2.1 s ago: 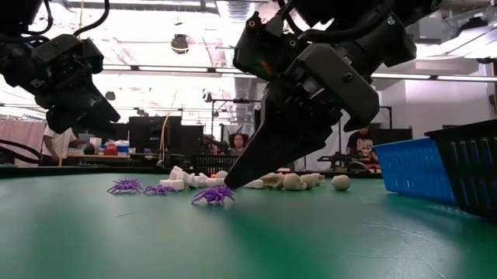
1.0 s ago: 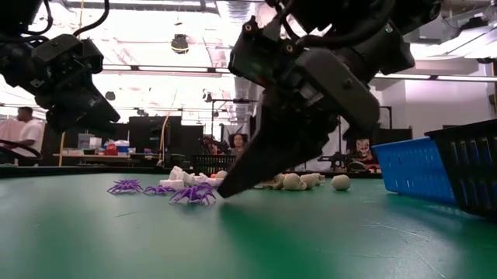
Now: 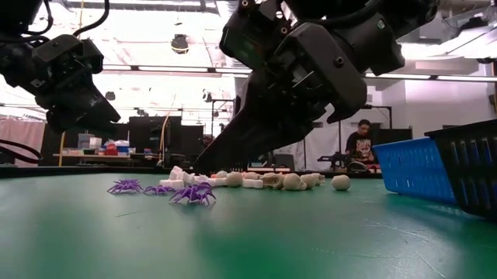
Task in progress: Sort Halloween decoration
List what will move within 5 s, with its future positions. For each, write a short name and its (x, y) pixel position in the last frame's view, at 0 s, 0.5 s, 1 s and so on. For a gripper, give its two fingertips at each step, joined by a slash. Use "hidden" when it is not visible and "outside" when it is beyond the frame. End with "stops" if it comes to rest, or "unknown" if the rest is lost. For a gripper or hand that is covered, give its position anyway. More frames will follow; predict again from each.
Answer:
purple toy spider: (193, 195) (195, 196) (198, 197) (199, 196) (198, 194) (189, 192) (185, 191) (185, 191) (185, 191) (182, 190) (183, 187)
purple toy spider: (198, 191) (189, 192) (180, 192) (174, 193) (174, 193) (174, 192) (173, 191) stops
robot's right gripper: (202, 172)/(201, 172) (195, 186)/(196, 185) (203, 184)/(203, 184) (197, 156)/(198, 156) (204, 200)/(210, 196) (215, 205)/(215, 205) (213, 191)/(213, 191) (184, 165)/(191, 164) (187, 169)/(193, 167) (188, 192)/(196, 187) (195, 196)/(196, 196)

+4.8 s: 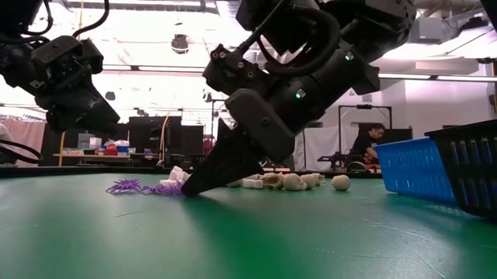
purple toy spider: (181, 189) (186, 183) (226, 144) (452, 78) hidden hidden hidden hidden hidden hidden hidden
purple toy spider: (171, 189) (174, 187) (178, 185) (178, 185) (178, 185) (178, 185) (178, 185) (178, 185) (178, 186) (177, 186) (201, 170)
purple toy spider: (157, 190) (153, 188) (153, 188) (153, 188) (153, 188) (153, 188) (153, 188) (153, 188) (153, 188) (151, 188) (147, 187)
robot's right gripper: (193, 197)/(197, 194) (196, 196)/(196, 196) (239, 143)/(239, 143) outside outside outside (273, 31)/(275, 40) (191, 143)/(203, 144) (168, 189)/(182, 186) (185, 198)/(188, 197) (187, 182)/(187, 182)

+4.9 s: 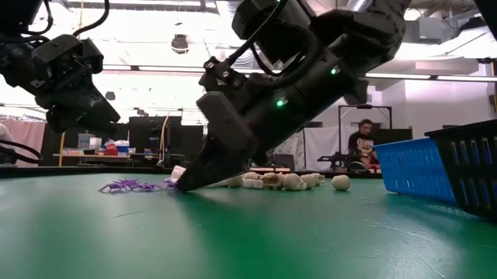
purple toy spider: (179, 184) (293, 110) hidden hidden hidden hidden hidden hidden hidden hidden hidden
purple toy spider: (116, 188) (116, 188) (116, 188) (116, 188) (116, 188) (116, 188) (116, 188) (116, 188) (116, 188) (119, 188) (128, 189)
robot's right gripper: (186, 190)/(186, 190) (244, 113)/(244, 113) outside outside outside (263, 17)/(262, 31) (160, 90)/(168, 94) (93, 157)/(108, 151) (122, 194)/(131, 188) (129, 195)/(131, 194) (125, 184)/(125, 184)

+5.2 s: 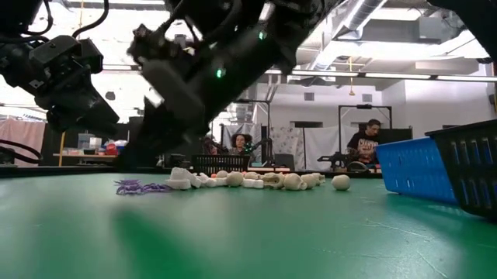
purple toy spider: (132, 189) (132, 189) (132, 189) (130, 188) (127, 187) (145, 148) (349, 75) hidden hidden hidden hidden
purple toy spider: (156, 188) (156, 188) (156, 188) (156, 186) (156, 185) (172, 184) (176, 184) stops
robot's right gripper: (126, 162)/(126, 162) (124, 132)/(127, 132) (122, 185)/(136, 179) (137, 211)/(144, 207) (141, 209)/(142, 208) (145, 149)/(145, 149) (328, 93)/(328, 93) outside outside outside (214, 37)/(215, 43)

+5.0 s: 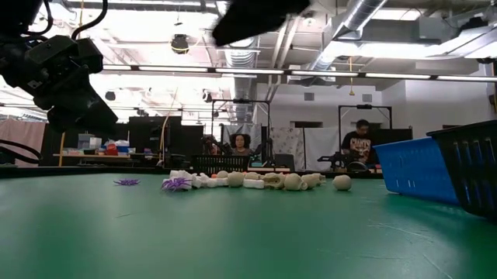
purple toy spider: (176, 184) (176, 184) (176, 184) (176, 184) (194, 184) (202, 184) stops
robot's right gripper: (214, 37)/(215, 43) (169, 129)/(170, 127) (168, 166)/(167, 157) (161, 192)/(162, 180) (176, 198)/(177, 191) (169, 186)/(169, 185) (193, 136)/(193, 135) (214, 155)/(224, 152) (196, 151)/(210, 150) (196, 179)/(210, 175) (202, 196)/(212, 191)

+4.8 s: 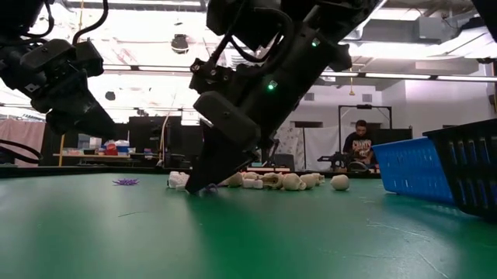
robot's left gripper: (115, 136)/(115, 126) (115, 136)/(116, 125) (115, 136)/(116, 126) (115, 136)/(116, 126) (117, 134)/(119, 125) (117, 134)/(119, 124) (121, 105)/(119, 91) (114, 89)/(111, 74) (111, 91)/(110, 78) (110, 93)/(108, 79) (109, 96)/(107, 83)
robot's right gripper: (195, 193)/(210, 188) (208, 196)/(211, 194) (234, 163)/(235, 163) outside outside outside (363, 55)/(357, 63) (184, 32)/(190, 41) (126, 102)/(138, 103) (111, 159)/(130, 154) (126, 191)/(143, 185)

